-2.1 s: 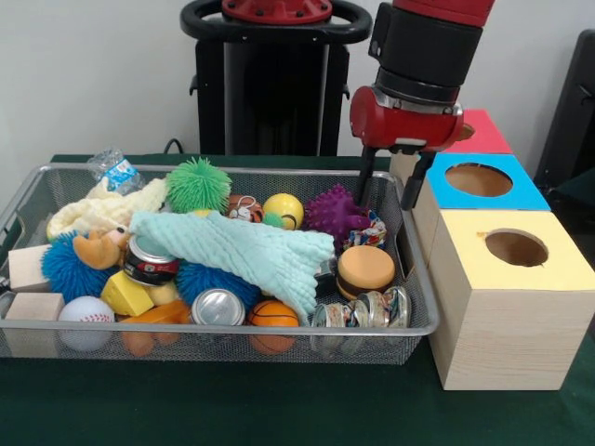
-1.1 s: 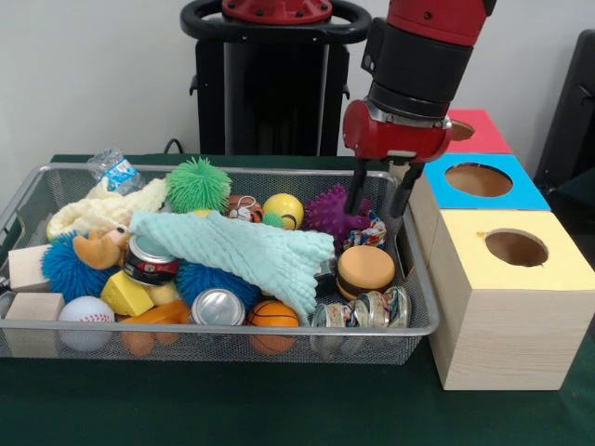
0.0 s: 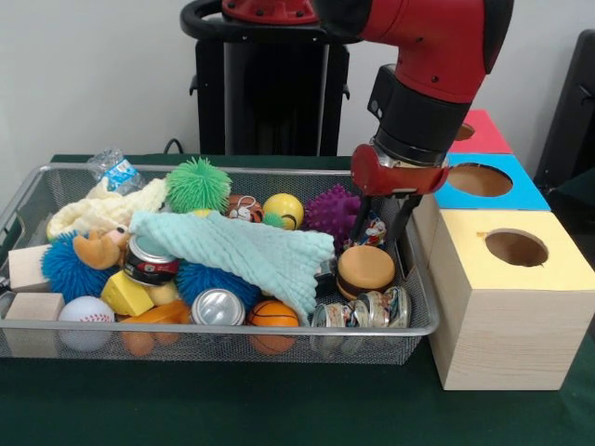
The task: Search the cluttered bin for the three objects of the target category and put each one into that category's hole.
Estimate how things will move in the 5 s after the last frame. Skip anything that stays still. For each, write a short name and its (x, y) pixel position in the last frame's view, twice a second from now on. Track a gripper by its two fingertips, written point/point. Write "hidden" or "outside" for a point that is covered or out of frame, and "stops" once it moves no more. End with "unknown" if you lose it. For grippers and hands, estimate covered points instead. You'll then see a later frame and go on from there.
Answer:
gripper: (386, 238)/(359, 240) (383, 241)/(357, 243) (383, 240)/(356, 243) (380, 236)/(353, 238) (377, 232)/(351, 235) (365, 239)/(342, 242) (357, 253)/(337, 255) (362, 261)/(339, 264) (372, 253)/(345, 257) (369, 249)/(342, 254) (368, 246)/(341, 251)

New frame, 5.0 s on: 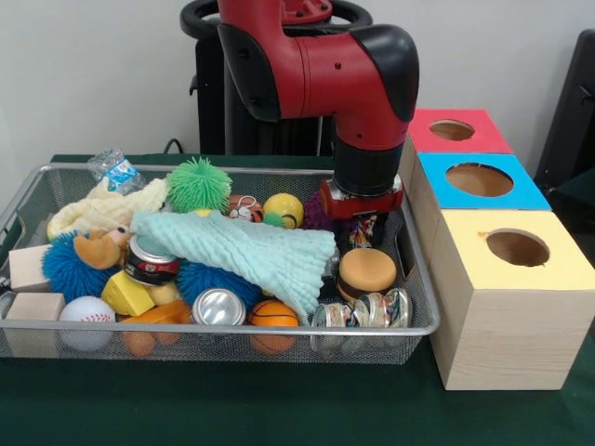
colorful crumpled paper: (361, 232) (363, 222) (364, 221) (372, 184) (382, 139) (390, 100) (406, 21) (465, 0) (548, 35) (524, 109) (482, 159)
purple spiky toy: (330, 216) (334, 211) (334, 210) (336, 206) (343, 211) (356, 215) stops
gripper: (368, 245)/(341, 251) (361, 240)/(361, 240) (361, 238)/(361, 238) (374, 194)/(374, 194) (390, 151)/(390, 151) (402, 122)/(402, 122) (420, 34)/(420, 34) outside (576, 43)/(576, 43) (551, 117)/(551, 117) (508, 167)/(508, 167)

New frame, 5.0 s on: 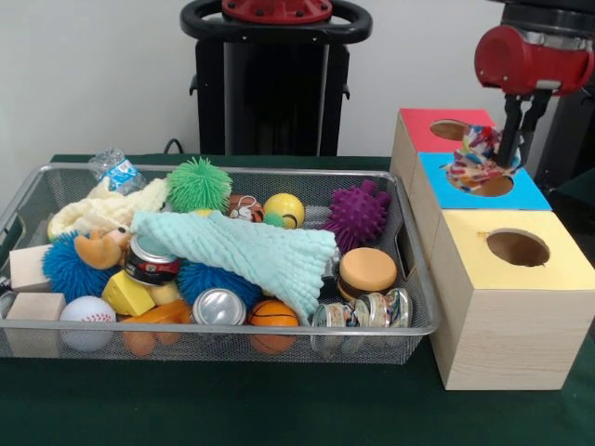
colorful crumpled paper: (482, 159) (499, 197) (519, 217) (521, 226) (540, 232) (569, 237) (567, 237) (555, 231) (540, 229) (522, 230) (508, 237)
gripper: (508, 166)/(508, 166) (526, 207)/(526, 207) (548, 228)/(548, 228) (542, 239)/(542, 239) (568, 245)/(568, 245) outside outside (584, 240)/(584, 240) (568, 236)/(568, 236) (549, 235)/(549, 235) (531, 247)/(531, 247)

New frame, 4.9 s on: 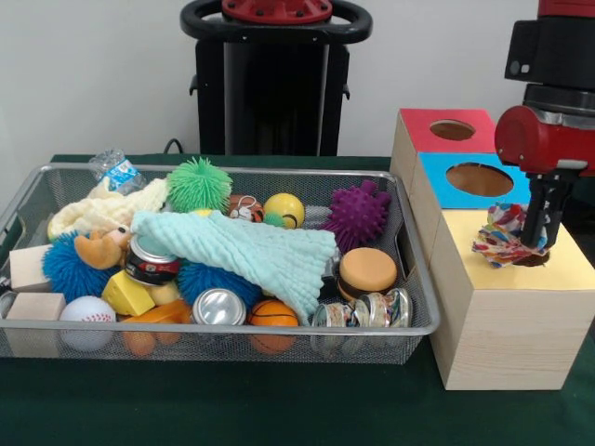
colorful crumpled paper: (509, 236) (503, 242) (506, 244) (514, 241) (516, 240) (513, 243) (507, 250) (507, 257) stops
gripper: (535, 244)/(535, 244) (517, 259)/(517, 259) (516, 264)/(516, 264) (525, 259)/(525, 259) (526, 256)/(526, 256) (520, 259)/(520, 259) (501, 269)/(501, 269) (493, 281)/(493, 281) (493, 278)/(493, 278) (505, 284)/(485, 284) (506, 283)/(486, 283)

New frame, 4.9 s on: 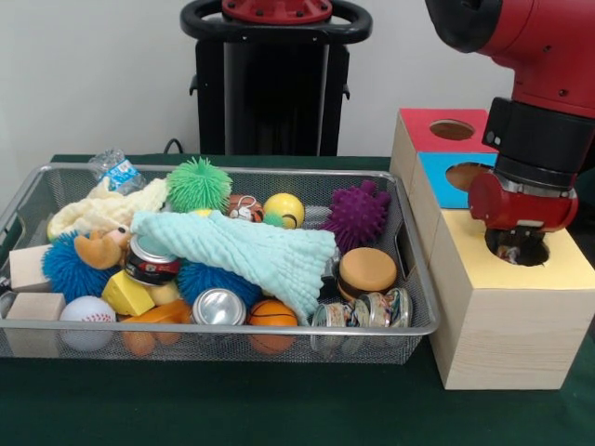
gripper: (505, 285)/(485, 285) (512, 272)/(490, 272) (520, 247)/(494, 247) (521, 241)/(495, 241) (520, 227)/(490, 227) (518, 198)/(484, 197) (486, 166)/(450, 163) (409, 157)/(369, 151) (401, 165)/(364, 159) (407, 183)/(377, 179) (370, 201)/(338, 196)

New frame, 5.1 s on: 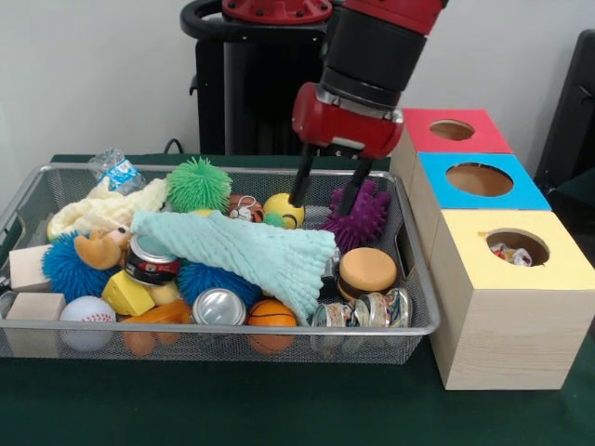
gripper: (333, 211)/(299, 205) (330, 229)/(297, 224) (361, 244)/(331, 242) (349, 260)/(316, 261) (348, 249)/(315, 251) (378, 231)/(350, 234) (371, 215)/(343, 216) (326, 216)/(297, 215) (297, 225)/(270, 225) (309, 245)/(286, 246) (304, 254)/(282, 255)

